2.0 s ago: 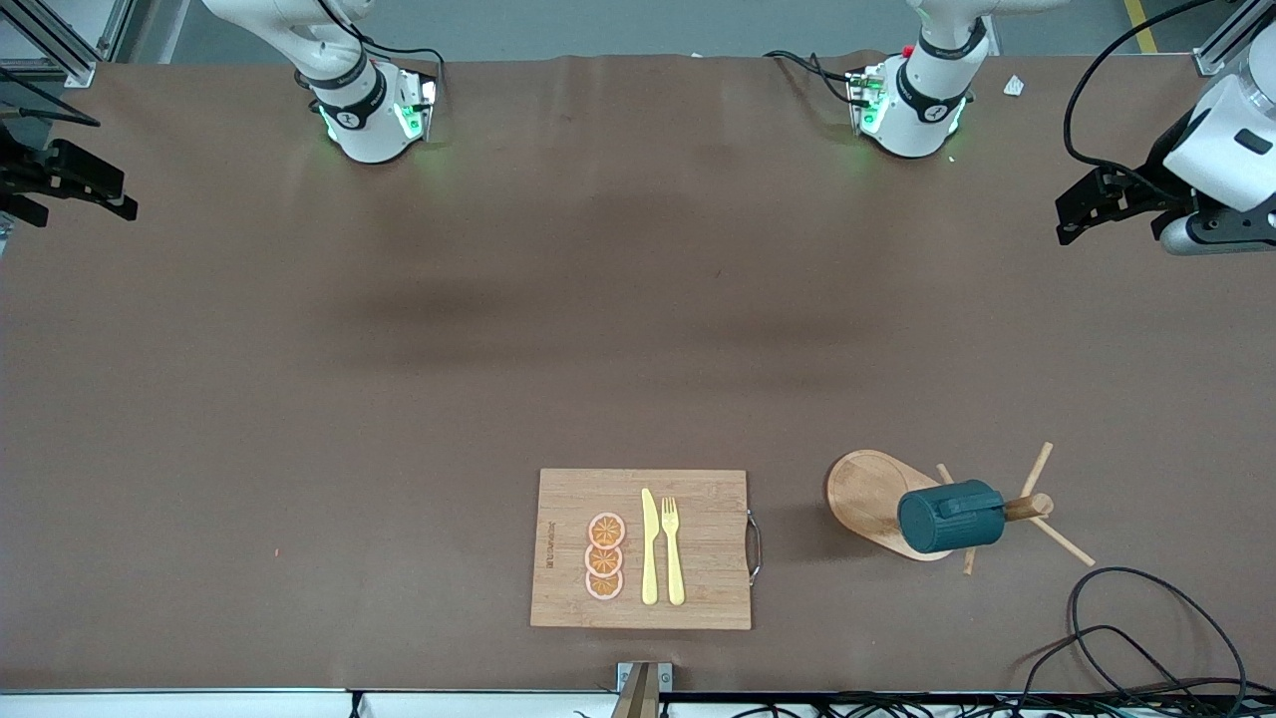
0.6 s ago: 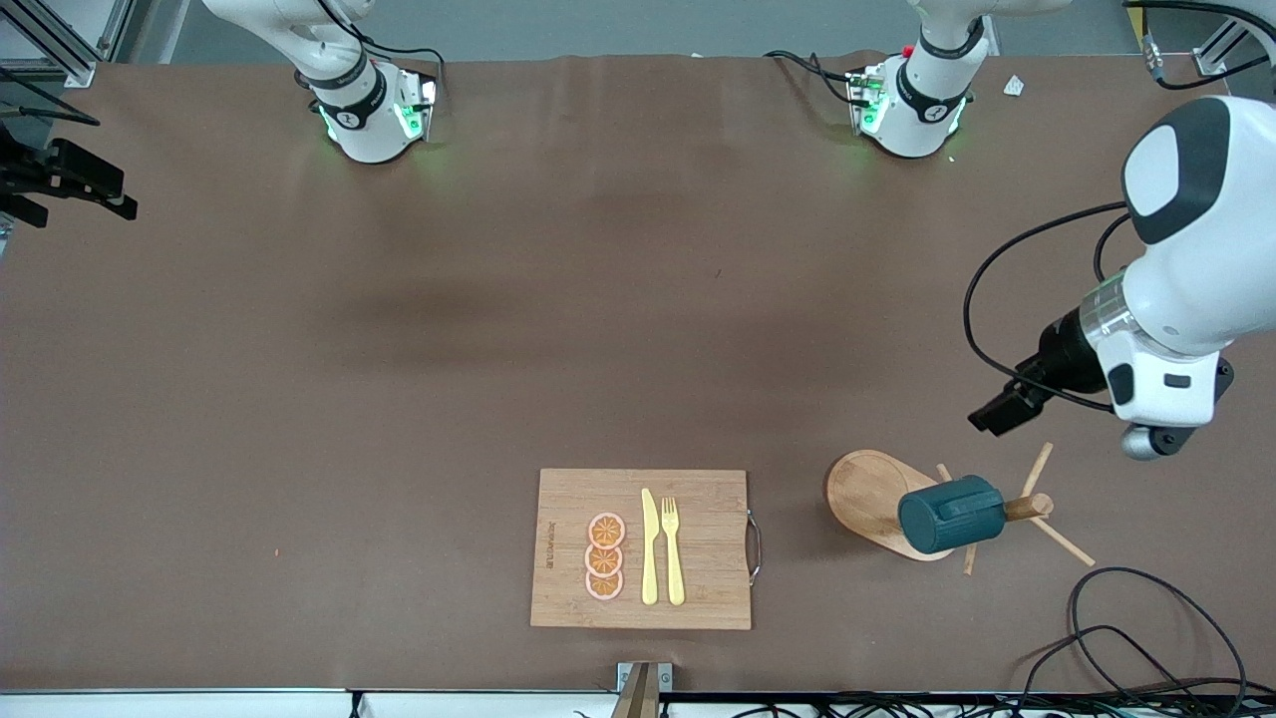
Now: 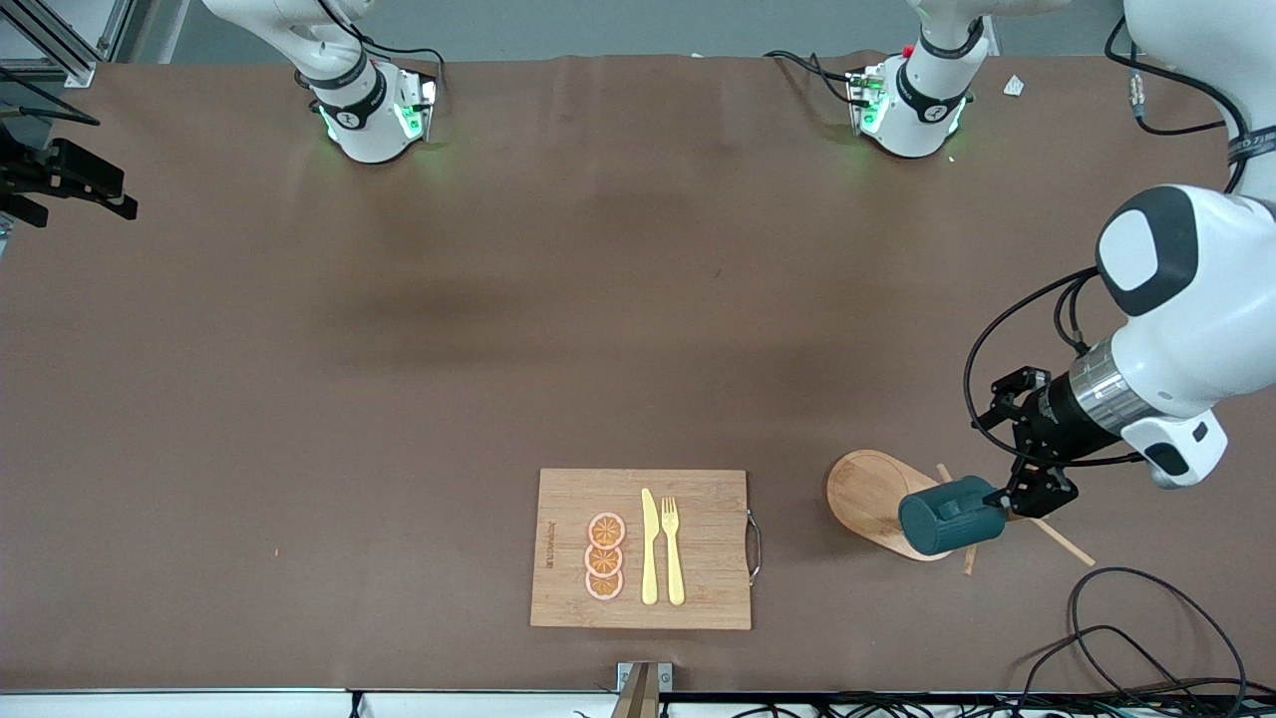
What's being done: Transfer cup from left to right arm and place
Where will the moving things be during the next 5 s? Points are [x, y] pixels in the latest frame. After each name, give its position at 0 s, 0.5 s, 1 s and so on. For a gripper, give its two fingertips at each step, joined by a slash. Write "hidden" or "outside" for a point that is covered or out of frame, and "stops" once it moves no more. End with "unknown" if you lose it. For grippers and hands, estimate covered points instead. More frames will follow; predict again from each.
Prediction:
dark teal cup: [951, 515] [951, 515] [951, 515] [951, 515] [951, 515] [948, 513] [948, 511] [946, 510] [936, 504] [858, 473] [744, 432]
robot's left gripper: [990, 501]/[978, 431] [995, 523]/[973, 453] [989, 532]/[967, 464] [995, 536]/[970, 468] [981, 540]/[958, 473] [974, 541]/[952, 474] [971, 538]/[952, 480] [976, 543]/[955, 485] [969, 537]/[949, 475] [886, 509]/[876, 447] [760, 468]/[766, 411]

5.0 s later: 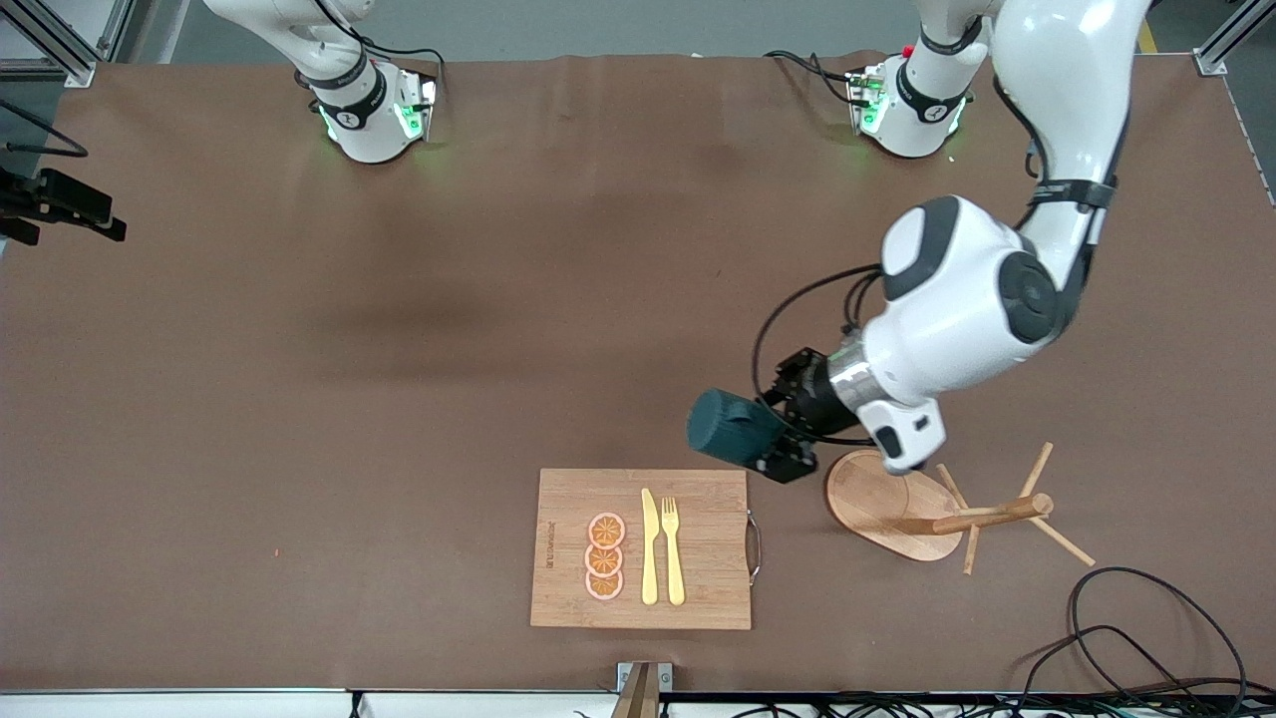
dark teal cup: [734, 429] [698, 416] [662, 403] [643, 360] [630, 323] [616, 318] [610, 337] [608, 343] stops
robot's left gripper: [750, 464]/[757, 408] [657, 435]/[683, 392] [618, 411]/[661, 384] [608, 360]/[654, 336] [612, 334]/[655, 312] [594, 330]/[638, 312] [587, 346]/[632, 333] [574, 332]/[626, 318] [585, 295]/[636, 274] [610, 281]/[658, 250] [714, 310]/[754, 267]
robot's right gripper: [40, 238]/[121, 234] [41, 279]/[118, 278] [52, 322]/[126, 319] [41, 324]/[117, 319] [39, 326]/[114, 322] [38, 326]/[113, 322] [78, 328]/[148, 331] [221, 354]/[287, 359] [338, 352]/[403, 356] [420, 354]/[481, 351] [488, 344]/[545, 339]

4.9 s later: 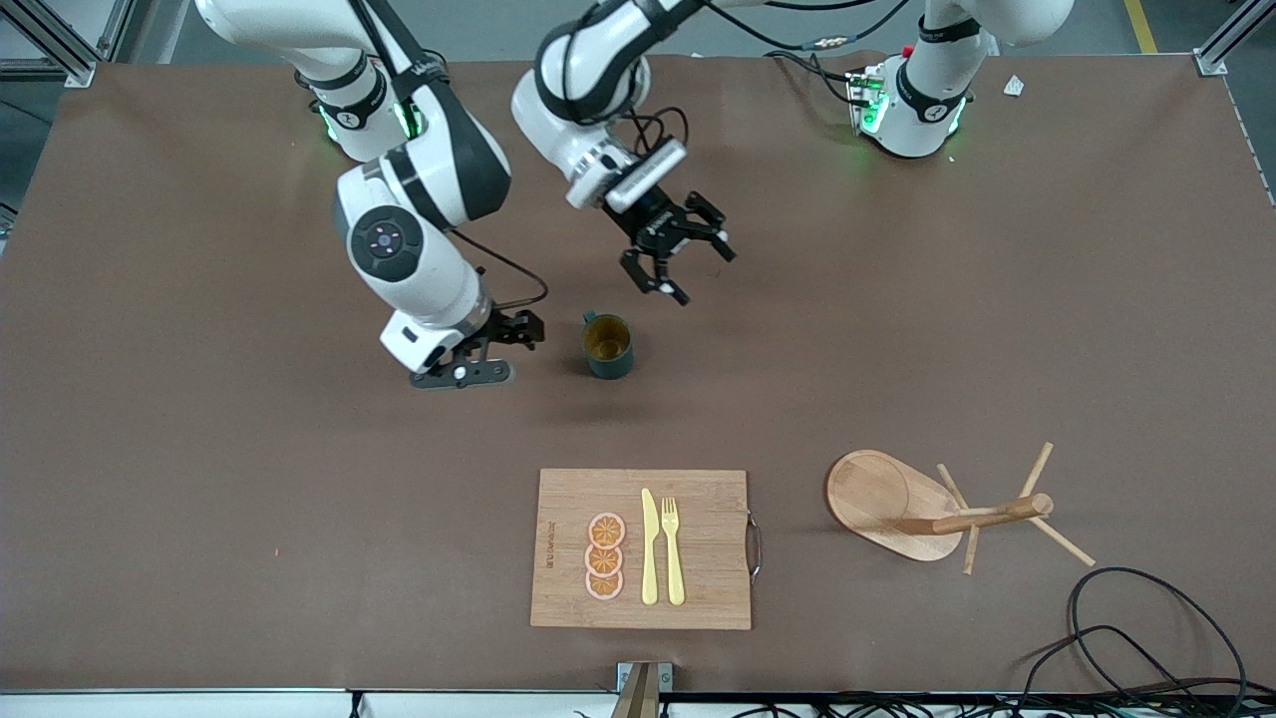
dark teal cup: [608, 347] [608, 347] [608, 348] [603, 353] [592, 359] [588, 359] [584, 361] [523, 367] [461, 372] [403, 373] [348, 369]
robot's left gripper: [688, 302]/[730, 262] [800, 342]/[832, 292] [870, 375]/[895, 318] [961, 406]/[987, 340] [995, 411]/[1035, 339] [994, 437]/[1042, 373] [955, 411]/[1011, 358] [990, 365]/[1056, 328] [1039, 268]/[1120, 253] [1065, 223]/[1148, 224] [1054, 223]/[1141, 225]
robot's right gripper: [471, 350]/[529, 344] [526, 335]/[581, 329] [568, 322]/[621, 316] [561, 339]/[613, 335] [554, 345]/[606, 345] [542, 354]/[592, 351] [545, 355]/[572, 352] [547, 360]/[549, 360] [456, 377]/[459, 376] [353, 391]/[355, 390] [289, 390]/[291, 389]

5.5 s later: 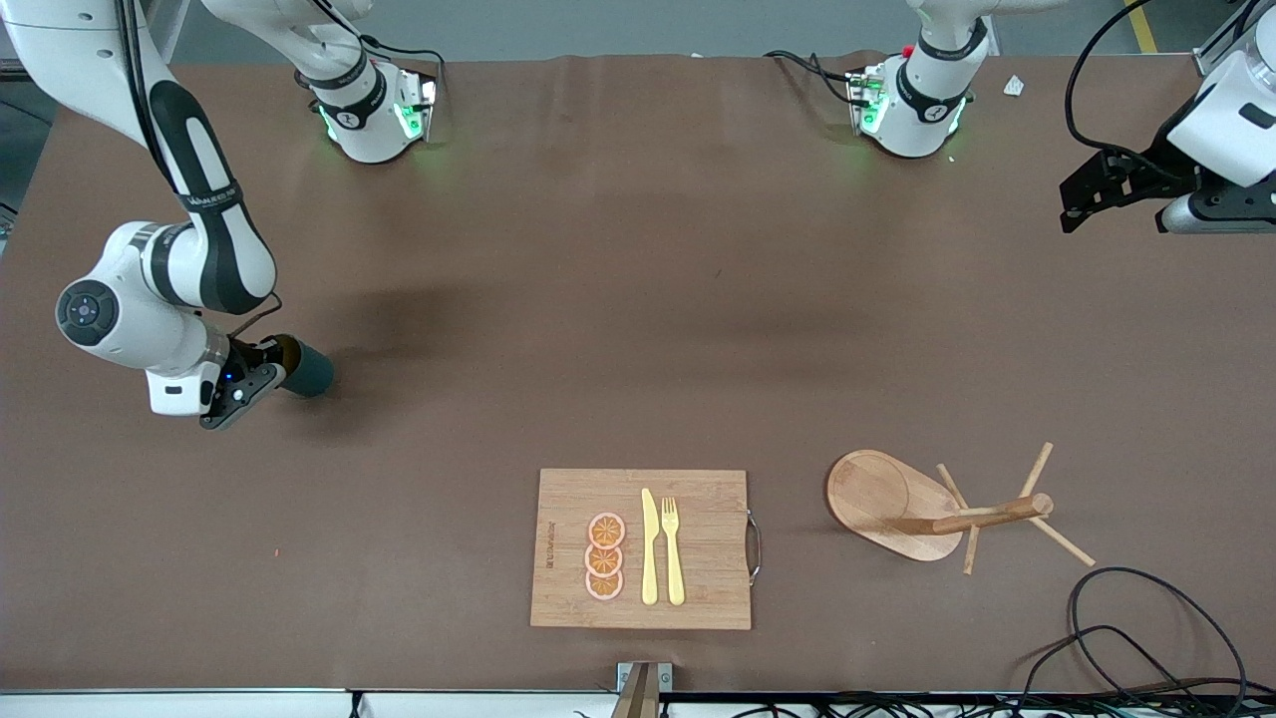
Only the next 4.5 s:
robot's right gripper: [272, 383]/[274, 381] [268, 378]/[270, 376] [262, 383]/[270, 375] [238, 383]/[278, 350] [184, 360]/[239, 334] [139, 338]/[204, 325] [104, 293]/[175, 289] [78, 275]/[156, 272] [58, 267]/[137, 267] [27, 245]/[107, 247]

